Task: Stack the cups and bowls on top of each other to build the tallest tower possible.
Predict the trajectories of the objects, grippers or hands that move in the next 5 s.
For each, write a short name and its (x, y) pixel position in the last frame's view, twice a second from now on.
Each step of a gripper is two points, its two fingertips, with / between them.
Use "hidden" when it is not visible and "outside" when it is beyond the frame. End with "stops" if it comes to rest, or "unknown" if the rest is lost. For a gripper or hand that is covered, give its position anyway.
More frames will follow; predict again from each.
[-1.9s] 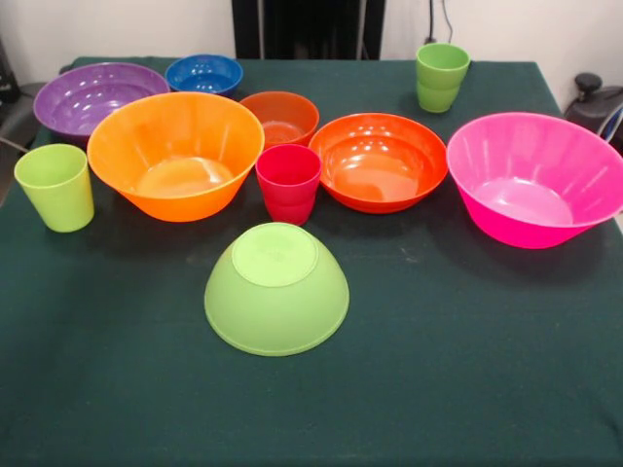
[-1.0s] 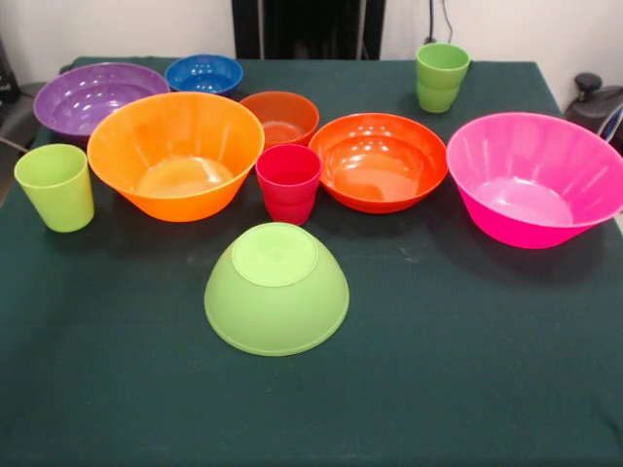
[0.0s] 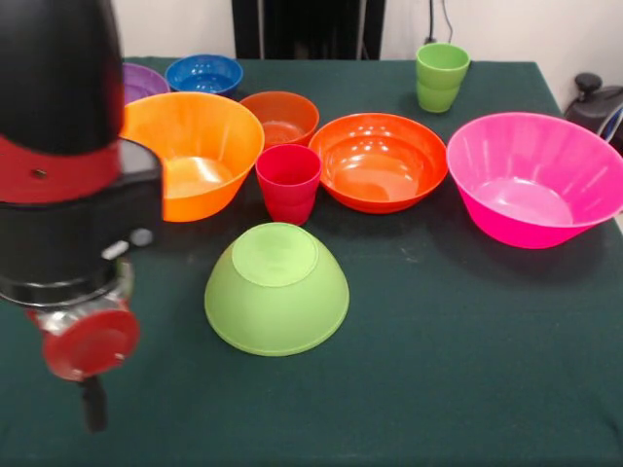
gripper: (79, 418)/(60, 381) (176, 441)/(160, 402) outside/(232, 437) outside outside outside outside/(435, 465) outside/(534, 433) outside/(617, 370) outside outside

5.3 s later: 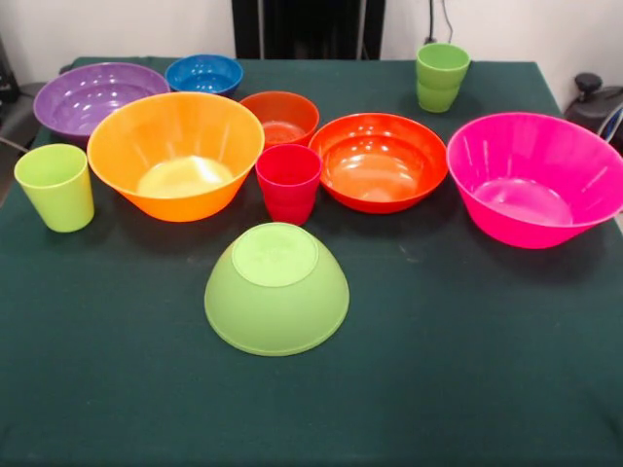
gripper: outside outside (528, 139)/(519, 112) (470, 110)/(467, 87) (458, 114)/(453, 92) (381, 136)/(382, 113) (340, 140)/(344, 117) (373, 155)/(372, 131) (419, 199)/(411, 171) (444, 243)/(434, 213) (476, 277)/(465, 246)

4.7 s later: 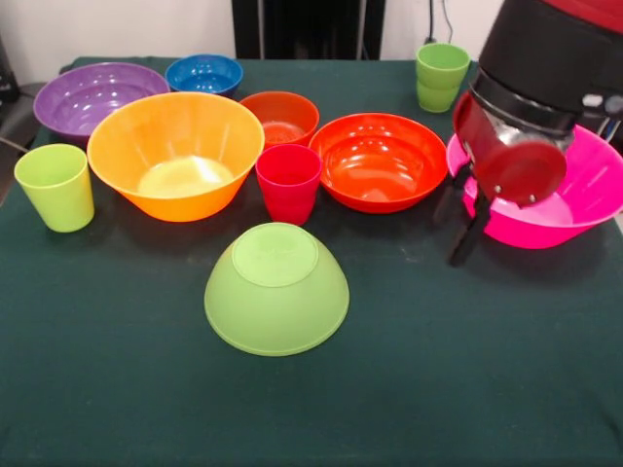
gripper: (450, 255)/(440, 224) (487, 278)/(475, 247) (551, 276)/(532, 243) (591, 274)/(566, 240) (604, 285)/(579, 251) outside/(604, 252) outside outside outside (583, 157)/(569, 138) (553, 143)/(541, 125)

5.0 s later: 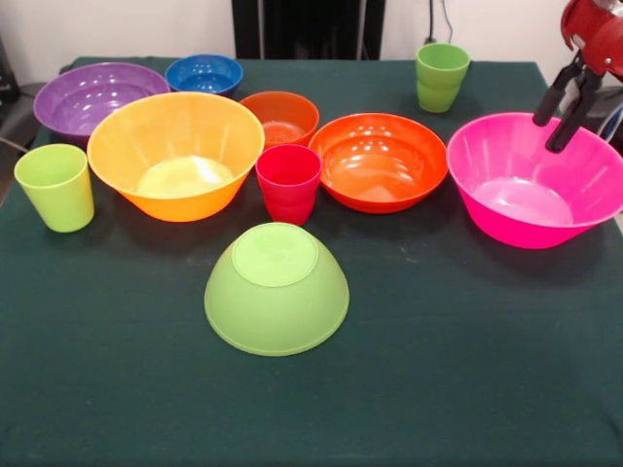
gripper: (552, 143)/(540, 125) (538, 145)/(525, 126) (510, 158)/(499, 140) (504, 163)/(495, 145) (502, 168)/(491, 150) (497, 175)/(486, 157) (484, 187)/(475, 168) (465, 199)/(457, 179) (455, 204)/(448, 184) (454, 203)/(447, 183) (460, 205)/(455, 186)

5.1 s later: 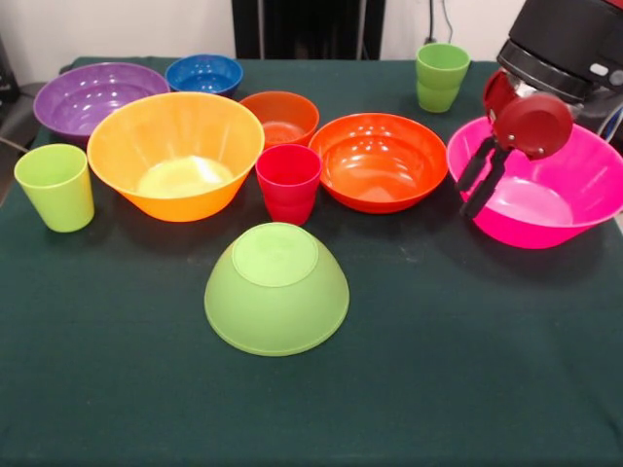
gripper: (469, 211)/(464, 192) (500, 245)/(499, 227) (517, 259)/(520, 239) (521, 256)/(524, 235) (522, 254)/(525, 233) (529, 251)/(531, 230) (550, 236)/(551, 216) (557, 218)/(558, 199) (560, 205)/(561, 187) (557, 203)/(558, 186) (554, 204)/(554, 187)

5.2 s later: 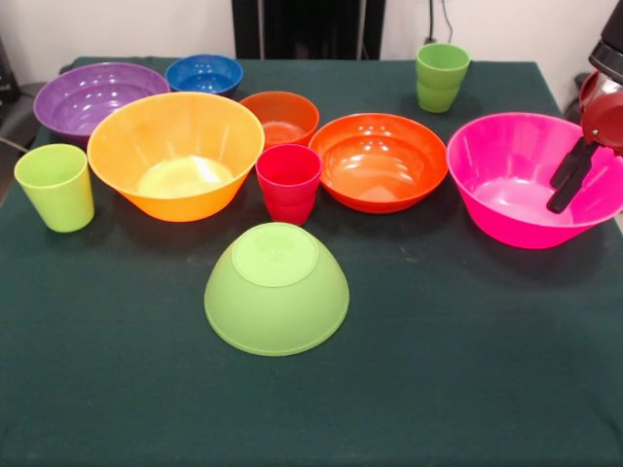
gripper: (552, 205)/(553, 188) (550, 211)/(550, 195) (549, 215)/(549, 200) (547, 215)/(546, 200) (533, 212)/(534, 197) (530, 214)/(531, 200) (530, 221)/(529, 208) (528, 226)/(527, 212) (530, 237)/(531, 222) (518, 244)/(521, 228) (500, 244)/(502, 227)

